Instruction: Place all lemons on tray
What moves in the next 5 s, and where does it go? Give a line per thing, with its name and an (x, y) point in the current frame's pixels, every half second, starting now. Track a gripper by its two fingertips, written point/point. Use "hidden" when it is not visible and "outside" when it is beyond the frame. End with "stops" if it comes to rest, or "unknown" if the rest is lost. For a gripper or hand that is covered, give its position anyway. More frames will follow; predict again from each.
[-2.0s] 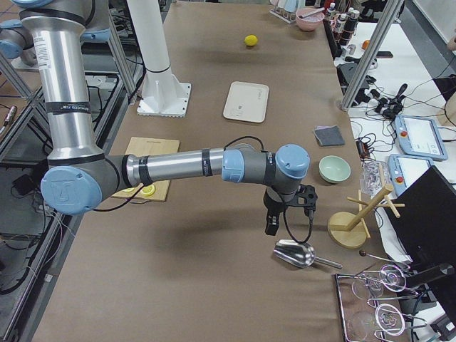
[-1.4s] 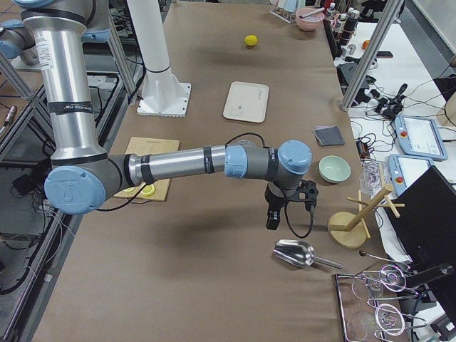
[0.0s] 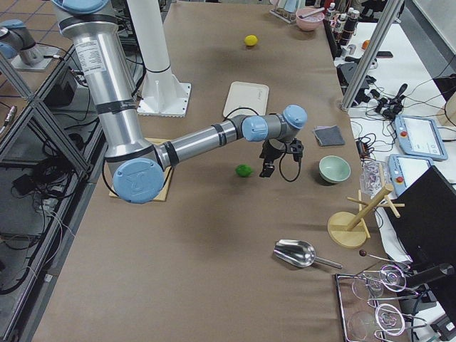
yellow lemon: (251, 41) (251, 41) (251, 41) (251, 41) (251, 41) (251, 41) (251, 41) (251, 41) (251, 38) (254, 42) (258, 47)
green lime: (244, 170) (244, 170) (244, 170) (244, 170) (244, 170) (245, 156) (248, 135) (251, 114) (251, 108) stops
left gripper: (264, 177)/(265, 174) (257, 177)/(258, 172) (250, 177)/(251, 171) (246, 177)/(246, 169) (245, 176)/(245, 167) (246, 161)/(246, 153) (249, 140)/(248, 132) (252, 119)/(251, 111) (253, 113)/(251, 105) (258, 113)/(257, 106) (263, 115)/(262, 108)
right gripper: outside outside outside (256, 33)/(256, 29) (256, 39)/(256, 34) (255, 42)/(255, 36) (253, 43)/(253, 37) (252, 45)/(252, 38) (252, 42)/(252, 36) (256, 47)/(256, 40) (260, 52)/(259, 45)

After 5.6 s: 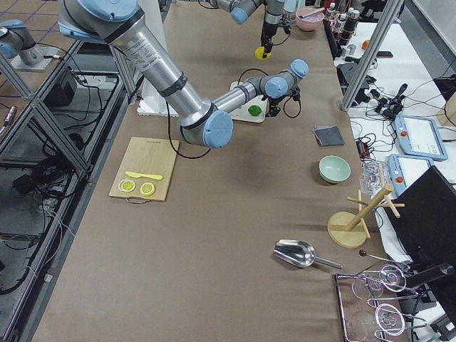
yellow lemon: (262, 53) (248, 74) (245, 81) (243, 87) stops
left gripper: (269, 117)/(269, 110) (282, 140)/(282, 135) (274, 158)/(274, 153) (263, 175)/(264, 171) (259, 197)/(260, 193) (257, 220)/(257, 216) (254, 237)/(255, 233) (252, 238)/(253, 234) stops
right gripper: (264, 58)/(264, 51) (251, 79)/(250, 72) (248, 86)/(247, 79) (246, 91)/(246, 84) (251, 81)/(251, 75) (258, 67)/(258, 62) (263, 50)/(264, 46) (261, 29)/(262, 25) (260, 11)/(260, 8) outside outside

